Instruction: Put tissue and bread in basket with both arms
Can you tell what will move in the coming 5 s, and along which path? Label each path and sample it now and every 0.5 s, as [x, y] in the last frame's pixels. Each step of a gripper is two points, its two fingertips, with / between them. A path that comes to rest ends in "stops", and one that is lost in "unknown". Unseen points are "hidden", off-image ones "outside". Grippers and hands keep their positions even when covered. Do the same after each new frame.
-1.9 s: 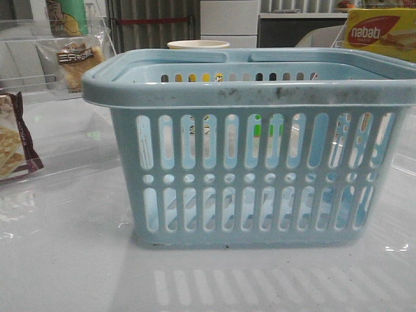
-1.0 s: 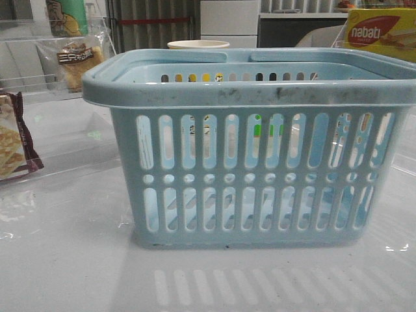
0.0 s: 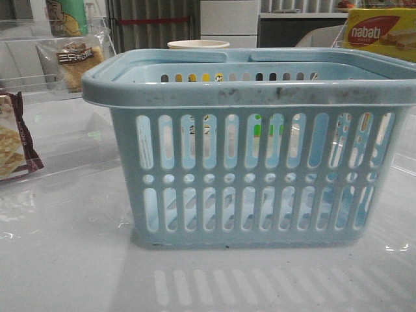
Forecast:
black and white tissue pack: hidden hidden hidden hidden hidden hidden hidden [281, 34] [298, 113] [317, 200] [317, 200]

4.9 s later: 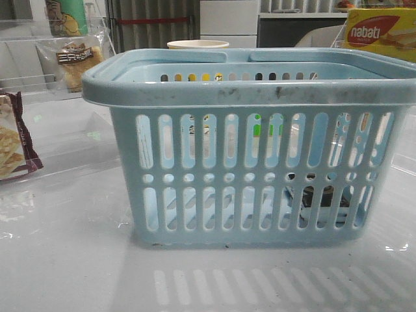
bread in clear wrapper: [77, 63] [77, 63] [77, 63] [77, 63] [102, 31] [151, 9] [230, 53] [214, 122] [225, 153] [229, 166] [229, 166]
left gripper: outside outside [77, 0]/[44, 21] [79, 42]/[40, 59] outside outside [225, 14]/[207, 23] [229, 55]/[204, 57] outside outside outside

